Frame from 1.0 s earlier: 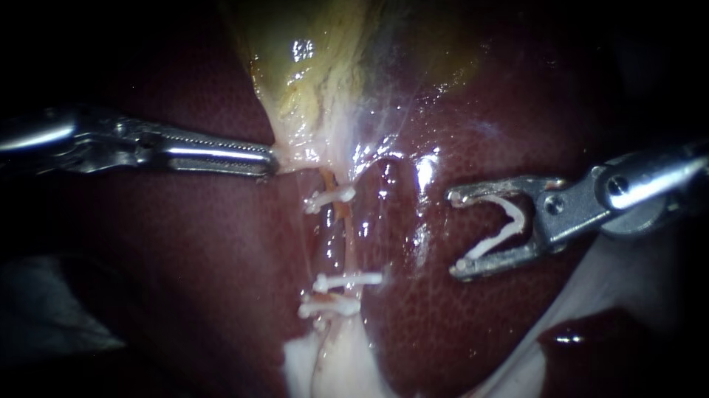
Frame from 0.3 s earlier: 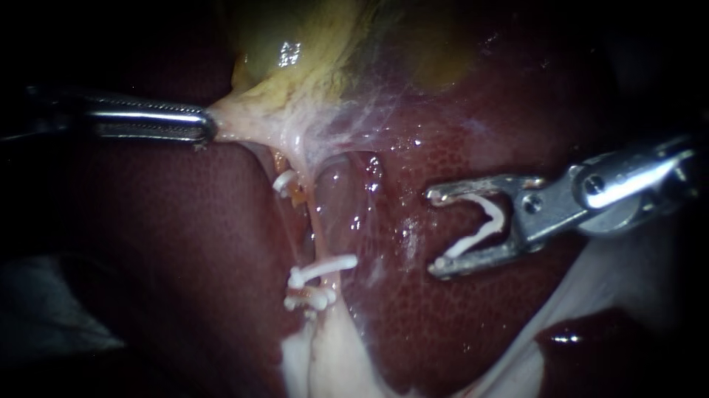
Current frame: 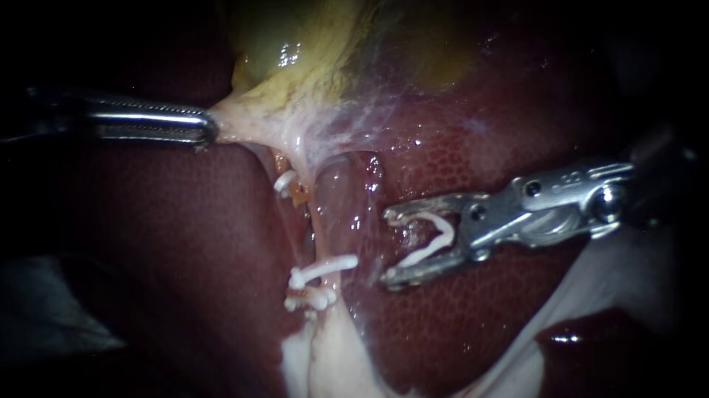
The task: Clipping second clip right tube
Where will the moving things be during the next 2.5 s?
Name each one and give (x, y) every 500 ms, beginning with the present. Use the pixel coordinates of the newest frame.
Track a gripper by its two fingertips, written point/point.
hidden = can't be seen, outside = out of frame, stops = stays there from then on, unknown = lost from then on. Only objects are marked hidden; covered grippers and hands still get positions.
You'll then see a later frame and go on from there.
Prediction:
white surgical clip: (425, 243) (357, 243) (327, 261) (319, 280) (318, 281) (323, 279)
right gripper: (387, 213)/(383, 281) (327, 224)/(309, 277) (294, 243)/(289, 292) (281, 266)/(282, 316) (280, 283)/(280, 300) (284, 283)/(285, 297)

